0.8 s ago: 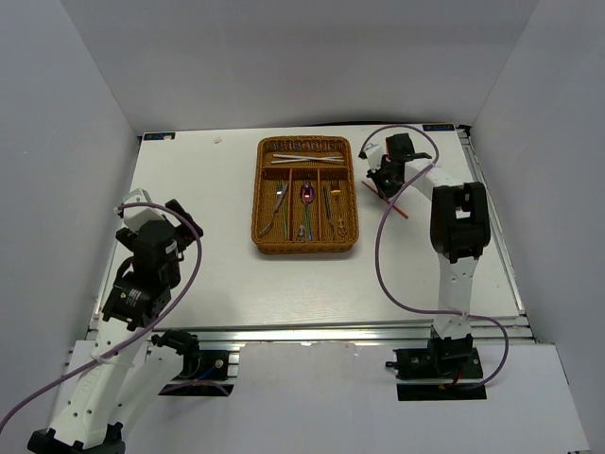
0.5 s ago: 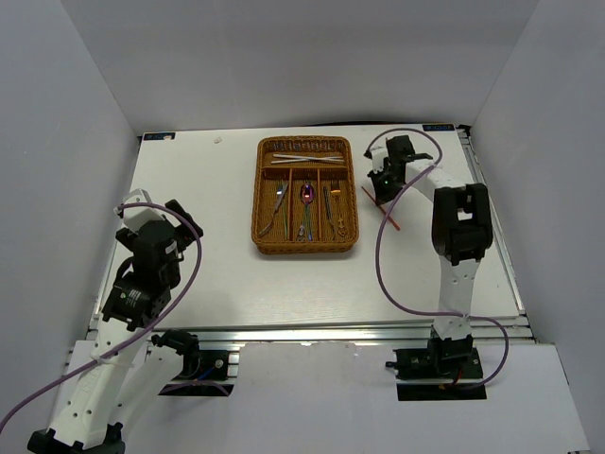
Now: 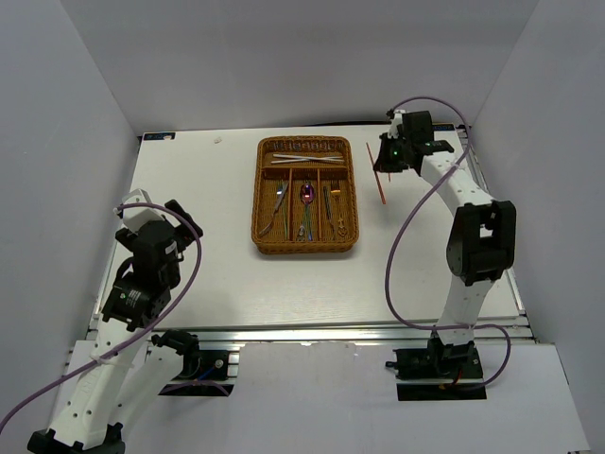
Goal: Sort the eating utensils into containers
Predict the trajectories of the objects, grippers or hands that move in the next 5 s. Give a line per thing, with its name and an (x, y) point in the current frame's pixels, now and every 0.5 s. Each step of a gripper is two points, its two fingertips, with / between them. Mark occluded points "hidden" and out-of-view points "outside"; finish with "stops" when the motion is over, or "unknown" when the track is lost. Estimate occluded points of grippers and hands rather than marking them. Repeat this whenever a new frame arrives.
orange chopstick: (375, 173) (334, 138) (311, 145) (307, 154) stops
orange chopstick: (388, 159) (388, 159) (388, 159) (388, 159) (388, 159) (388, 159) (391, 160) (392, 162) (401, 186) (359, 144) (325, 135)
robot's right gripper: (375, 168)/(375, 168) (326, 126)/(326, 126) (310, 135)/(310, 135) (311, 153)/(328, 136) (400, 95)/(427, 100) (386, 147)/(404, 149) (391, 152)/(395, 152) (393, 155)/(393, 155) (401, 171)/(401, 171) (352, 133)/(352, 133) (314, 132)/(314, 132)

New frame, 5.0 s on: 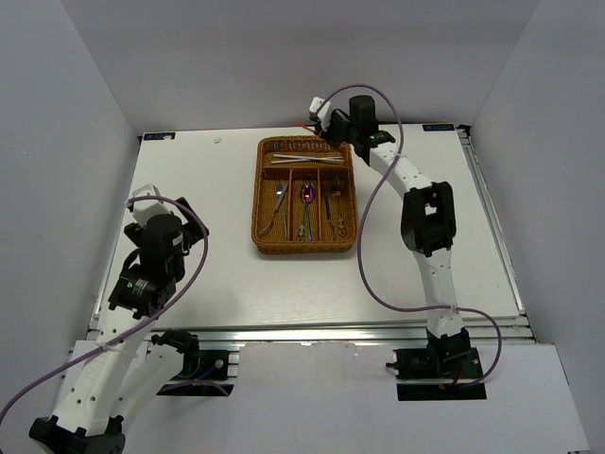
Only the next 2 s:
orange chopstick: (322, 134) (298, 159) stops
robot's left gripper: (162, 232)/(194, 216) (164, 231)/(196, 216) (162, 231)/(195, 215) (144, 235)/(177, 216) (129, 242)/(161, 221)
robot's right gripper: (314, 132)/(314, 132) (293, 156)/(294, 151) (300, 141)/(316, 118) (403, 190)/(438, 194) (418, 237)/(452, 240)

